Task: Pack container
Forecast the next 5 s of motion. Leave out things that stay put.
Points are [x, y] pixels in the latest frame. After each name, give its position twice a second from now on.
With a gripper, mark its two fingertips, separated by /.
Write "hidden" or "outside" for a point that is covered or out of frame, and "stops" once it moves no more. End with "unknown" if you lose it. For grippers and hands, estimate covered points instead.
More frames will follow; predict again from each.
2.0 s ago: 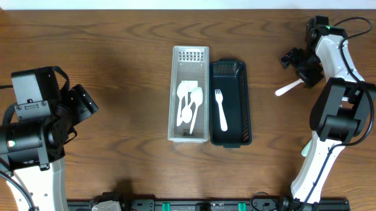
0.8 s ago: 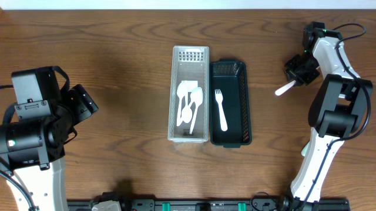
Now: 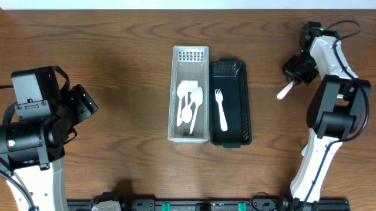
white plastic spoon: [293, 83] [272, 74] [251, 94] [234, 110] stops
mint green plastic fork: [315, 138] hidden hidden hidden [315, 138] [315, 138] [315, 138] [314, 137] [314, 136] [312, 135] [304, 130]
robot's right gripper: [292, 82]/[292, 82] [250, 56]/[251, 57] [229, 97]/[230, 97] [220, 93]/[239, 95] [296, 70]/[323, 90] [307, 112]/[328, 134] [307, 108]/[327, 129] [307, 115]/[327, 134] [314, 119]/[329, 132] [319, 123]/[324, 128] [310, 125]/[314, 129]

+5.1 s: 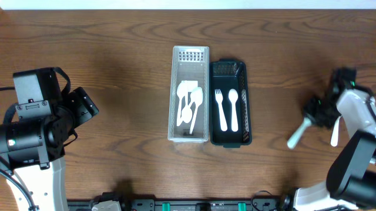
mint green plastic fork: [303, 129] [250, 93] [230, 112] [227, 115] stops
robot's right gripper: [306, 115]/[311, 119] [247, 73]/[253, 74] [221, 94]/[233, 94] [238, 63]/[262, 66] [347, 70]/outside [336, 99]/[364, 110] [324, 108]/[349, 118] [327, 106]/[346, 114] [329, 106]/[342, 112] [330, 109]/[339, 114] [333, 111]/[339, 114]

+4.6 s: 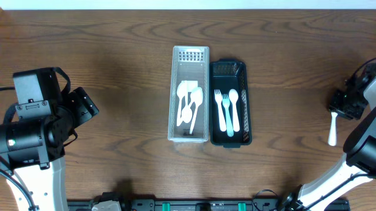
white plastic fork: [334, 124] [331, 123] [298, 110] [245, 88] [240, 99] [236, 109] [234, 113] stops
robot's left gripper: [56, 118]/[85, 101] [56, 118]/[85, 101] [56, 118]/[85, 101] [56, 120]/[86, 104] [57, 120]/[86, 104] [65, 103]/[95, 90] [83, 79]/[118, 72] [77, 106]/[113, 98] [80, 151]/[115, 144] stops
robot's right gripper: [331, 110]/[339, 114] [333, 110]/[339, 114] [306, 93]/[312, 95] [238, 70]/[244, 70] [218, 94]/[232, 93] [245, 47]/[275, 49] [298, 34]/[330, 40] [295, 63]/[330, 69] [266, 126]/[297, 124] [265, 130]/[295, 129] [266, 131]/[297, 130]

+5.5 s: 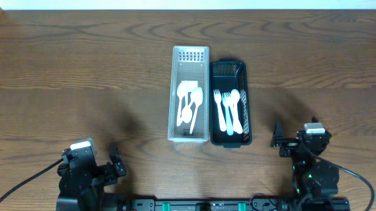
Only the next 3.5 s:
robot's left gripper: [80, 151]/[115, 144] [80, 151]/[115, 144] [80, 151]/[115, 144] [80, 152]/[115, 145] [86, 123]/[119, 118] [105, 119]/[136, 121] stops

